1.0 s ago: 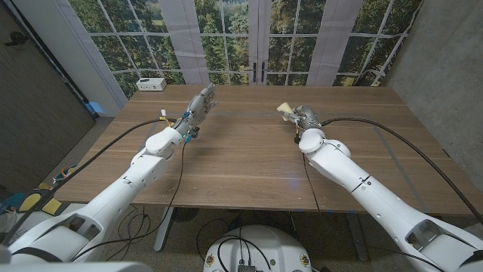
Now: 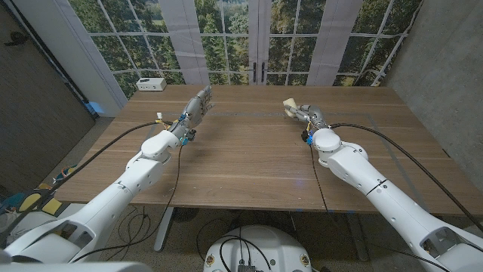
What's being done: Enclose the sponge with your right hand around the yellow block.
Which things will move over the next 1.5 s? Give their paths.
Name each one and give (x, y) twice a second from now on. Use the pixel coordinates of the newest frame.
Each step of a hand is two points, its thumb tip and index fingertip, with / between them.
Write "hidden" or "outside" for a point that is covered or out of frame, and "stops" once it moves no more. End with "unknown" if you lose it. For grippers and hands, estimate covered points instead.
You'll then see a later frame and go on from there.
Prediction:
pale yellow sponge block: (291, 107) (295, 104) (300, 101) (303, 100)
right robot hand: (285, 107)/(291, 113) (290, 102)/(295, 111) (296, 98)/(299, 110) (300, 96)/(301, 110)

